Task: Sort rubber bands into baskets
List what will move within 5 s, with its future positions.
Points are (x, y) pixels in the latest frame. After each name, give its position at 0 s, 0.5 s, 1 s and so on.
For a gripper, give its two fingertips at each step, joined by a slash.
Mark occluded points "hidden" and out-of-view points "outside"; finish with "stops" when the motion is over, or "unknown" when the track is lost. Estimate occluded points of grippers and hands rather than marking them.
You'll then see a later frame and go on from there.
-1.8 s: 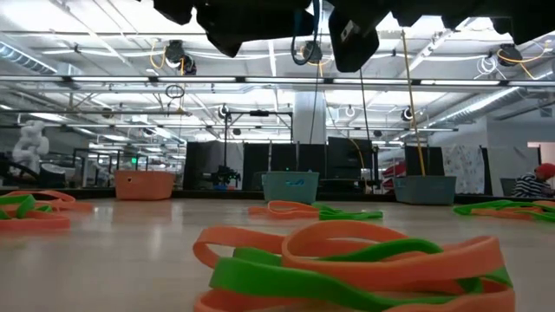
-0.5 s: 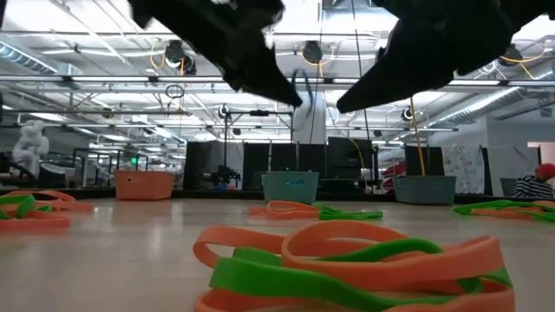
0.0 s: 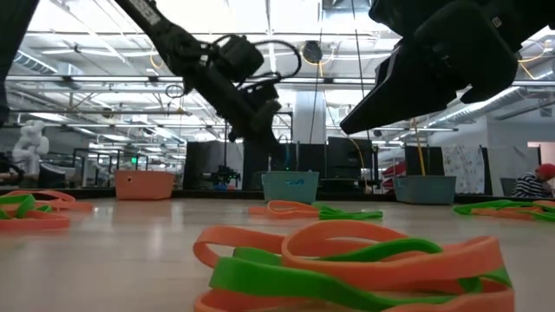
blue rubber band: (282, 153) (281, 160) (281, 168) hidden hidden hidden hidden hidden hidden hidden hidden
orange rubber band: (293, 209) (293, 209) (293, 209) (293, 209) (293, 209) (293, 209) (293, 209) (293, 209) (293, 210) (292, 211) (283, 158)
robot's left gripper: (282, 155)/(282, 155) (282, 169)/(283, 169) (272, 171)/(280, 168) (264, 153)/(274, 149) (234, 109)/(238, 103) (181, 100)/(175, 93) (242, 138)/(246, 130) (282, 196)/(291, 196) (278, 203)/(287, 204) (279, 205)/(283, 206) (284, 151)/(284, 151)
robot's right gripper: (345, 129)/(343, 128) (345, 129)/(343, 128) (346, 129)/(343, 128) (346, 129)/(343, 128) (329, 105)/(327, 105) (325, 93)/(323, 97) (320, 93)/(320, 99) (331, 112)/(330, 116) (333, 116)/(332, 119) stops

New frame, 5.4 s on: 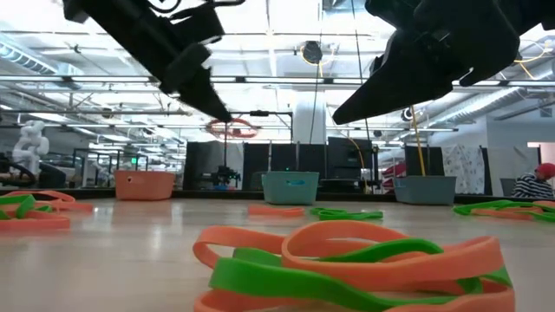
orange rubber band: (232, 129) (161, 141) (148, 155) hidden hidden hidden hidden hidden hidden hidden hidden
orange rubber band: (64, 206) (64, 206) (64, 206) (64, 206) (64, 206) (64, 206) (64, 206) (65, 206) (70, 200) (89, 176) (122, 157)
robot's left gripper: (229, 121)/(229, 121) (163, 136)/(163, 136) (146, 148)/(146, 148) (142, 147)/(144, 149) (145, 151)/(151, 153) (146, 153)/(146, 149) (104, 148)/(100, 147) (76, 192)/(68, 195) (71, 211)/(61, 216) (87, 199)/(87, 199) (141, 141)/(141, 141)

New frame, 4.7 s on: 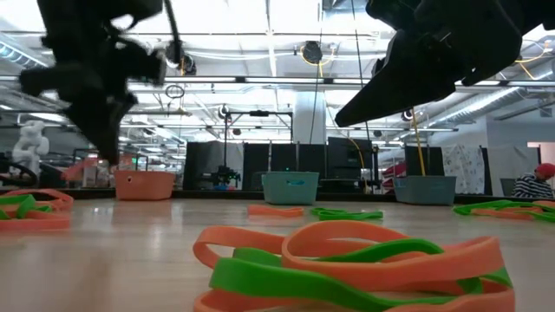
orange rubber band: (97, 166) (138, 151) (140, 155) (141, 169) (143, 172) hidden hidden hidden hidden hidden hidden
robot's left gripper: (113, 166)/(113, 166) (155, 143)/(155, 143) (151, 152)/(151, 152) (150, 164)/(150, 164) (148, 164)/(154, 167) (142, 166)/(150, 171) (157, 158)/(165, 158) (231, 90)/(230, 78) (240, 37)/(229, 19) stops
robot's right gripper: (340, 119)/(338, 123) (339, 118)/(337, 121) (345, 126)/(342, 128) (347, 130)/(345, 132) (347, 130)/(345, 132) (347, 130)/(345, 132) (356, 121)/(351, 125) (547, 106)/(524, 119) outside outside outside

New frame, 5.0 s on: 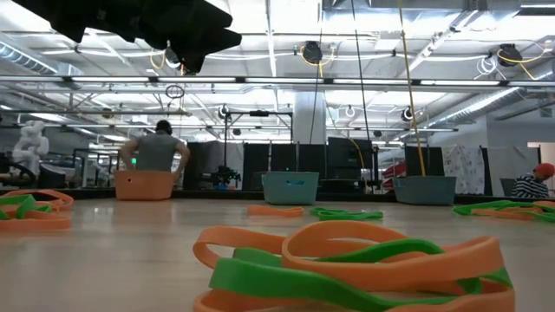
orange rubber band: hidden hidden hidden (296, 2) (269, 9) (256, 10) (243, 10) (225, 93) (169, 144) (150, 161) hidden
robot's left gripper: (241, 38)/(230, 20) (241, 39)/(231, 21) outside outside outside outside outside (237, 95)/(236, 95) (171, 147)/(171, 147) (146, 165)/(146, 165) (140, 170)/(144, 172)
robot's right gripper: outside outside outside outside outside outside outside (347, 37)/(333, 47) (351, 113)/(339, 111) (360, 127)/(348, 123) (360, 127)/(348, 123)

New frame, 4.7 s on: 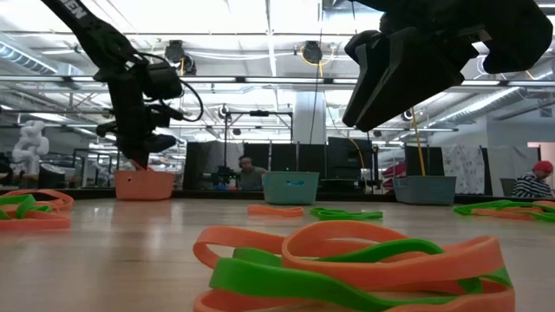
orange rubber band: (31, 223) (31, 223) (31, 223) (31, 223) (31, 223) (31, 223) (31, 223) (32, 222) (38, 219) (27, 160) (7, 178)
robot's left gripper: (142, 171)/(143, 171) (136, 167)/(144, 171) (137, 164)/(150, 170) (157, 161)/(167, 157) (164, 111)/(161, 88) (84, 155)/(45, 125) (69, 188)/(51, 179) (60, 219)/(41, 218) (47, 216)/(46, 216) (51, 155)/(50, 155) outside
robot's right gripper: (360, 127)/(348, 123) (360, 127)/(348, 123) (360, 126)/(348, 123) (360, 127)/(348, 123) (353, 120)/(341, 118) (349, 117)/(338, 115) (349, 116)/(338, 114) (348, 115)/(337, 114) (347, 115)/(336, 113) stops

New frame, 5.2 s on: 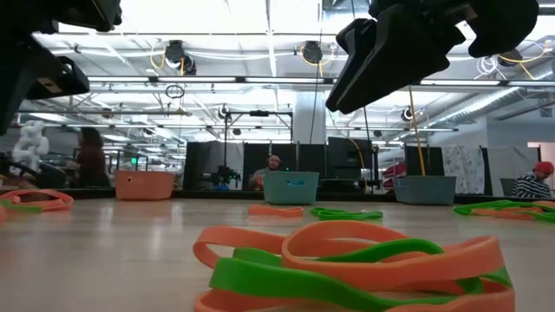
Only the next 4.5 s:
orange rubber band: (2, 215) (23, 223) (23, 223) (23, 223) (21, 223) (17, 224) stops
orange rubber band: hidden hidden hidden hidden hidden hidden hidden (123, 94) (132, 124) (138, 158)
robot's left gripper: outside (18, 146)/outside outside outside outside outside outside (137, 71)/(137, 71) (151, 122)/(151, 122) (152, 153)/(152, 153)

